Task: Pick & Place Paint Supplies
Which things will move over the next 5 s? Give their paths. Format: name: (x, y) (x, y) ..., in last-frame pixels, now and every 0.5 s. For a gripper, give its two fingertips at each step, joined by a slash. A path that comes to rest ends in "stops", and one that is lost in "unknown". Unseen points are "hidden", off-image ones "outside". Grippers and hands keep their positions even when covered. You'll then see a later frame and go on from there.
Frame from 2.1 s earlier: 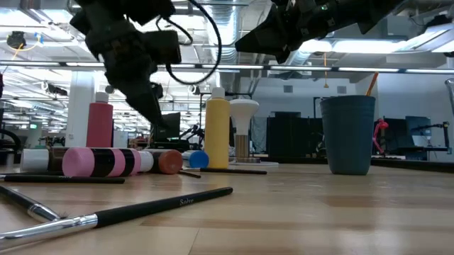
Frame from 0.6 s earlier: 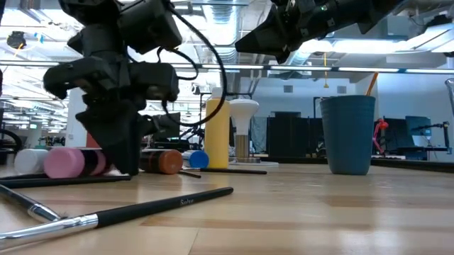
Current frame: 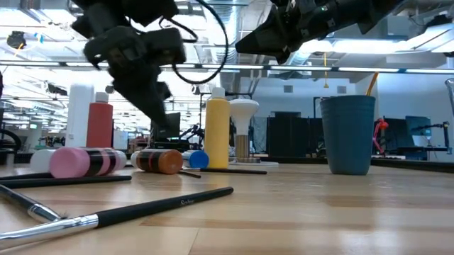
rust orange paint bottle: (158, 161) (154, 161) (156, 160) (157, 160) (152, 160) (155, 160) (156, 160) (149, 160) (143, 159) stops
thin black paintbrush with gold ferrule: (180, 172) (197, 171) (199, 171) stops
thin black paintbrush with white tip: (221, 171) (221, 171) (221, 171) (220, 171) (221, 171) (221, 171) (220, 171) (215, 172) (210, 172) stops
robot's left gripper: (168, 130)/(166, 128) (168, 165)/(167, 165) (150, 173)/(150, 173) (161, 137)/(161, 137) (170, 122)/(170, 122) (173, 121)/(173, 121) (186, 132)/(184, 131) (181, 159)/(178, 158) (178, 163)/(177, 163) (176, 163)/(174, 165) (179, 162)/(178, 163)
robot's right gripper: (235, 48)/(235, 49) (235, 47)/(235, 48) (235, 48)/(235, 49) (236, 56)/(236, 56) (232, 55)/(232, 56) stops

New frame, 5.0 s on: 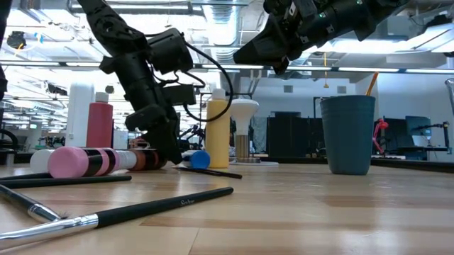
rust orange paint bottle: (142, 159) (141, 159) (140, 159) (138, 159) (137, 159) (135, 159) (130, 159) stops
thin black paintbrush with gold ferrule: (202, 171) (202, 171) (203, 171) (206, 171) (208, 171) (209, 171) (209, 171) (209, 171) (200, 171) (197, 165) (199, 152)
thin black paintbrush with white tip: (209, 172) (210, 172) (211, 172) (213, 171) (215, 170) (216, 170) (216, 170) (216, 170) (236, 169) (263, 167) (283, 167)
robot's left gripper: (179, 162)/(178, 163) (178, 163)/(176, 164) (177, 164)/(175, 165) (175, 171)/(172, 172) (161, 176)/(158, 177) (151, 179)/(148, 180) (147, 181)/(144, 182) (145, 181)/(142, 182) (143, 182)/(143, 182) (147, 175)/(147, 175) (153, 152)/(153, 152)
robot's right gripper: (233, 58)/(233, 60) (233, 58)/(233, 59) (233, 58)/(233, 59) (233, 58)/(233, 60) (234, 61)/(234, 62) (246, 75)/(245, 79) (248, 75)/(246, 84) (248, 75)/(246, 84) (228, 118)/(225, 121) (231, 138)/(229, 140) (229, 137)/(228, 139)

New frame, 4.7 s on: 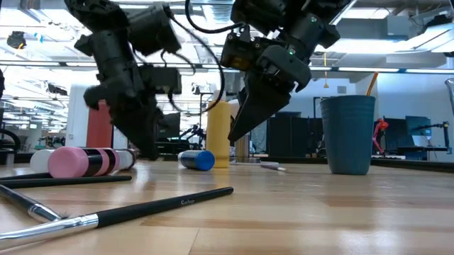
thin black paintbrush with gold ferrule: (199, 161) (199, 147) (200, 146) (200, 145) (200, 145) hidden hidden hidden hidden hidden hidden
thin black paintbrush with white tip: (272, 167) (291, 167) (302, 167) (313, 167) (320, 167) (322, 167) stops
robot's left gripper: (152, 161)/(152, 161) (153, 151)/(153, 151) (155, 150)/(155, 150) (156, 149)/(156, 149) (180, 129)/(179, 129) outside outside outside outside outside outside
robot's right gripper: (231, 138)/(228, 139) (230, 139)/(228, 140) (232, 145)/(230, 146) (233, 147)/(232, 147) (237, 144)/(237, 144) (234, 113)/(234, 113) outside outside outside outside outside

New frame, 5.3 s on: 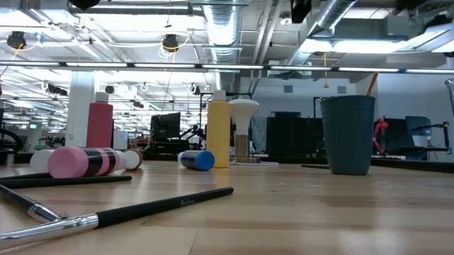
thin black paintbrush with gold ferrule: hidden hidden hidden hidden hidden hidden hidden hidden hidden (253, 5) (300, 31)

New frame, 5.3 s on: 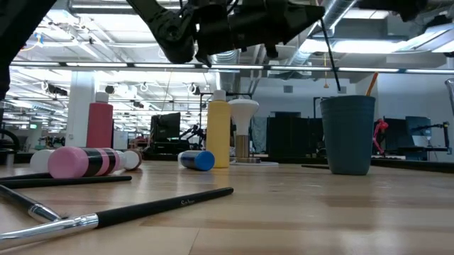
thin black paintbrush with gold ferrule: (328, 46) (328, 59) (327, 69) (328, 85) (329, 102) (331, 120) stops
robot's left gripper: (324, 10)/(324, 10) (324, 23)/(324, 23) (323, 34)/(323, 34) (328, 41)/(328, 41) (333, 51)/(333, 51) (330, 57)/(336, 51) (328, 58)/(340, 46) (294, 8)/outside outside outside outside
robot's right gripper: outside/(360, 7) outside/(361, 15) outside/(363, 12) outside/(362, 12) outside/(362, 13) outside/(362, 14) outside/(362, 14) outside/(360, 8) outside outside/(271, 14) outside

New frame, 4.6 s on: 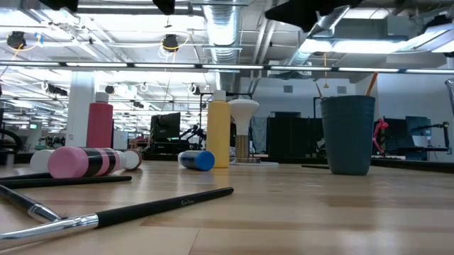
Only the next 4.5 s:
black Solve brush with silver ferrule: (116, 215) (116, 215) (116, 215) (116, 215) (116, 215) (116, 215) (116, 215) (122, 199) (142, 189) (150, 186)
black brush with silver ferrule: (23, 201) (23, 201) (23, 201) (23, 201) (23, 201) (23, 201) (23, 201) (11, 194) hidden hidden
robot's right gripper: outside/(263, 13) outside/(238, 4) outside/(232, 32) outside/(201, 37) (283, 33)/(226, 59) (220, 191)/(196, 177) (210, 206)/(194, 195) (203, 200)/(202, 199) (212, 204)/(212, 203) (215, 198)/(215, 198)

